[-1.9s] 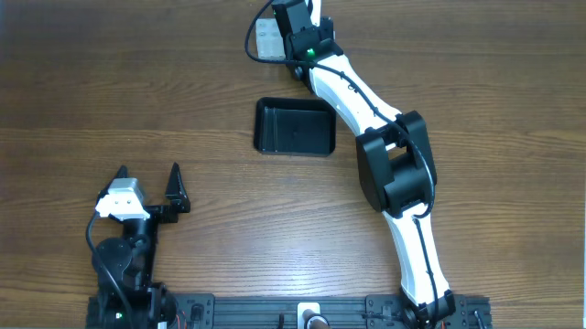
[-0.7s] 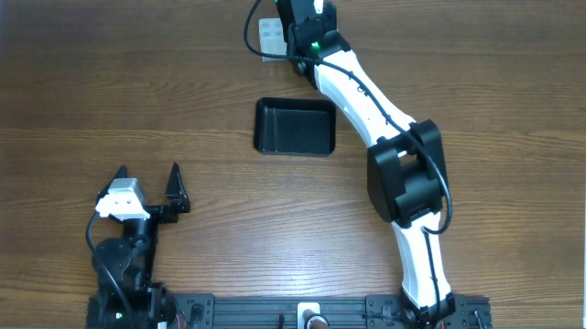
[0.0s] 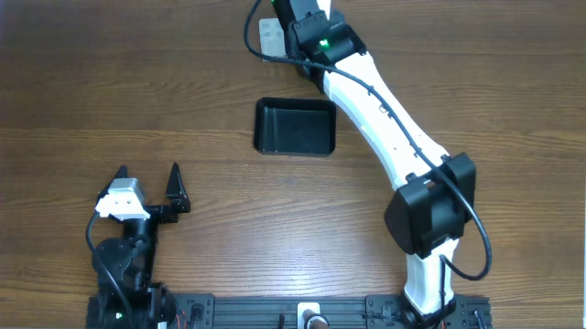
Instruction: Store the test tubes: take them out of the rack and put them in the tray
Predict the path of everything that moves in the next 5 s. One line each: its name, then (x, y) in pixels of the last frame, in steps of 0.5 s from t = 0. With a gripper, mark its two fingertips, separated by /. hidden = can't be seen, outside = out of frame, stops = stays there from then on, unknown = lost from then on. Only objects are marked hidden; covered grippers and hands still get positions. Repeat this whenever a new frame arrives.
clear test tube: hidden (312, 108) (309, 131) (309, 119) (307, 123) (305, 127) (305, 129) (305, 130) (306, 130) (307, 131) (315, 133)
robot's right gripper: (317, 27)/(320, 27) (312, 84)/(315, 84) (311, 109)/(314, 109) (312, 98)/(314, 99) (311, 103)/(314, 103) (305, 111)/(308, 111) (307, 112)/(310, 112) (307, 111)/(310, 112) (303, 113)/(311, 114) (300, 107)/(317, 108) (293, 43)/(319, 44)

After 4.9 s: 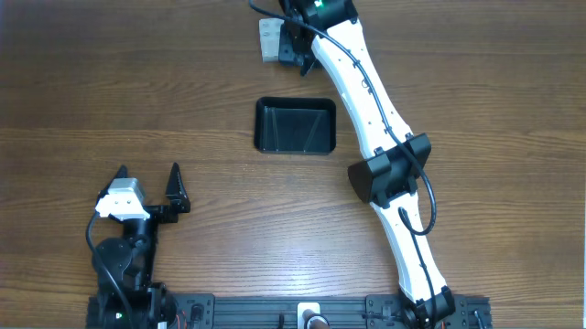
robot's right gripper: (293, 58)/(316, 59) (297, 2)/(339, 3) (299, 8)/(338, 6) (298, 7)/(334, 2) (299, 13)/(332, 8) (307, 15)/(326, 12) (314, 16)/(319, 15) (316, 16)/(319, 15) (316, 15)/(319, 15) outside (313, 1)/(316, 1)

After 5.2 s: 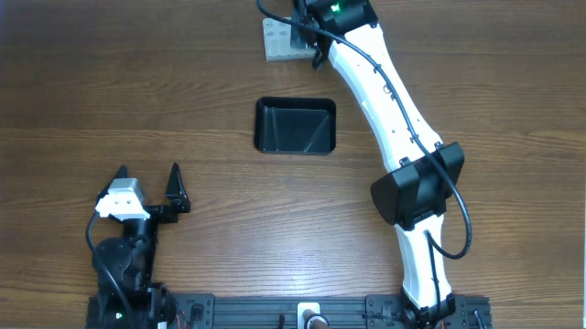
clear test tube: (318, 57) (314, 94) (308, 123) (318, 124) (326, 125) (325, 125) (324, 127) (326, 129) stops
robot's right gripper: (318, 38)/(321, 38) (310, 78)/(313, 79) (309, 104)/(312, 105) (325, 104)/(328, 104) (326, 107)/(329, 107) (326, 108)/(329, 108) (326, 110)/(329, 110) (327, 115)/(329, 115) (325, 115)/(330, 115) (318, 116)/(338, 116) (326, 116)/(330, 116)

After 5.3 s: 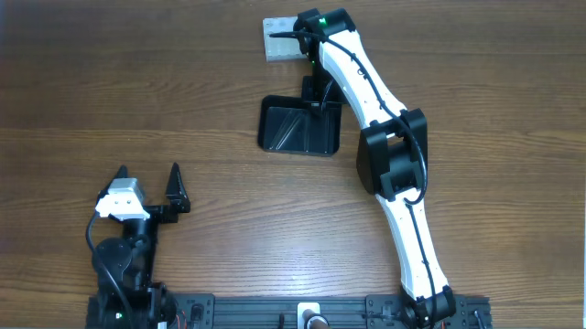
clear test tube: (306, 132) (300, 131) (294, 131) (288, 131) stops
clear test tube: (327, 133) (321, 132) (316, 131) (310, 131) (317, 131) stops
robot's right gripper: (325, 116)/(331, 116) (325, 109)/(332, 109) (307, 85)/(350, 82) (340, 118)/(392, 109) (370, 148)/(424, 139) (368, 146)/(418, 137) (387, 128)/(440, 123) (395, 140)/(447, 139) (410, 155)/(462, 158) (411, 165)/(463, 169) (417, 165)/(469, 170)

